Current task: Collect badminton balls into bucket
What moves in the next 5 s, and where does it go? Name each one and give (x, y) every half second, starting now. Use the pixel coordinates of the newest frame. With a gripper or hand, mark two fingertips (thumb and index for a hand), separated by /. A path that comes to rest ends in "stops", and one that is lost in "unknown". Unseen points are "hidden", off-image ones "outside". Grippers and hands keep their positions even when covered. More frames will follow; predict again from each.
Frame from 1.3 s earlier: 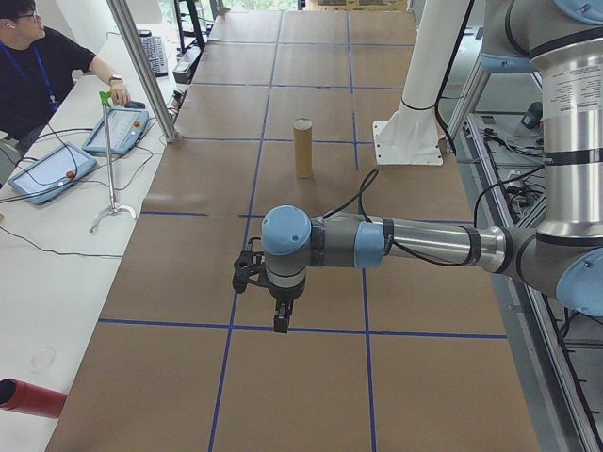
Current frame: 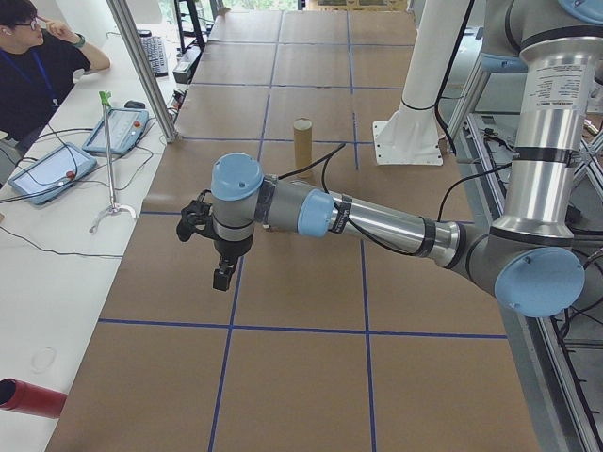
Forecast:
white shuttlecock: (276, 219) (276, 219) (276, 219) (276, 219) (276, 219) (276, 219) (276, 219) (276, 219) (276, 215) (275, 211) (276, 204)
black robot gripper: (220, 290)/(223, 284) (243, 268)/(247, 262) (266, 246)/(271, 240) (289, 223)/(295, 218) (295, 213)/(302, 207) (297, 206)/(305, 202) (288, 211)/(296, 206) (282, 211)/(289, 207) (280, 207)/(285, 205) (279, 203)/(283, 201) (278, 197)/(282, 195)
person's hand with wristwatch: (49, 31)/(38, 18) (52, 34)/(43, 23) (56, 36)/(47, 29) (59, 38)/(52, 34) (60, 37)/(54, 29) (61, 32)/(54, 21) (58, 22)/(50, 11) (60, 32)/(52, 19) (60, 47)/(53, 39) (58, 62)/(53, 63) (57, 71)/(54, 76)

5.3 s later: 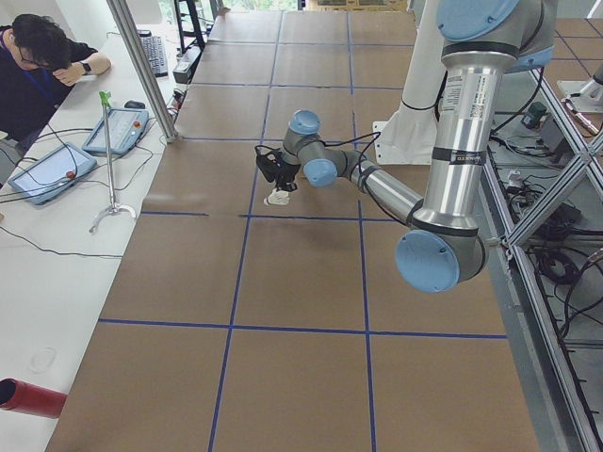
white shuttlecock: (277, 197) (275, 187) (273, 178) (279, 158) (288, 136) (297, 114) (300, 112) (302, 111) (302, 115) (302, 122) hidden
black robot gripper: (279, 192)/(282, 190) (276, 182)/(279, 180) (274, 172)/(276, 169) (280, 153)/(281, 150) (288, 130)/(290, 127) (296, 108)/(298, 105) (299, 105)/(301, 102) (302, 103)/(304, 101) (302, 106)/(304, 103) (302, 110)/(304, 107) (278, 136)/(281, 132)
person's hand with wristwatch: (57, 72)/(54, 75) (63, 66)/(57, 72) (68, 61)/(60, 68) (78, 68)/(75, 76) (91, 79)/(92, 89) (104, 90)/(110, 101) stops

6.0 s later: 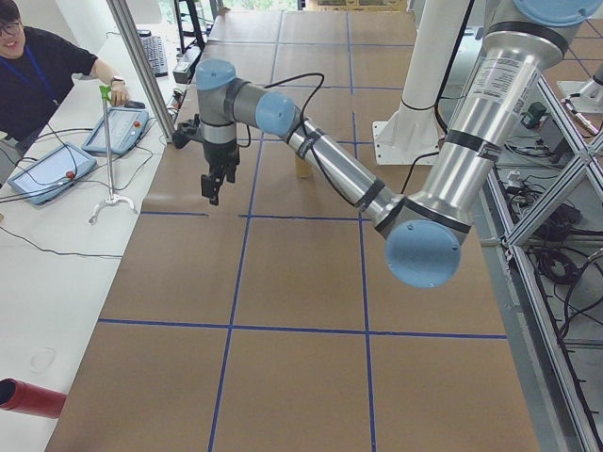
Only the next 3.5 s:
black robot gripper: (213, 204)/(218, 198) (233, 267)/(236, 261) (252, 328)/(254, 321) (260, 335)/(262, 328) (269, 341)/(271, 335) (272, 344)/(274, 337) (270, 342)/(272, 336) (268, 341)/(270, 334)

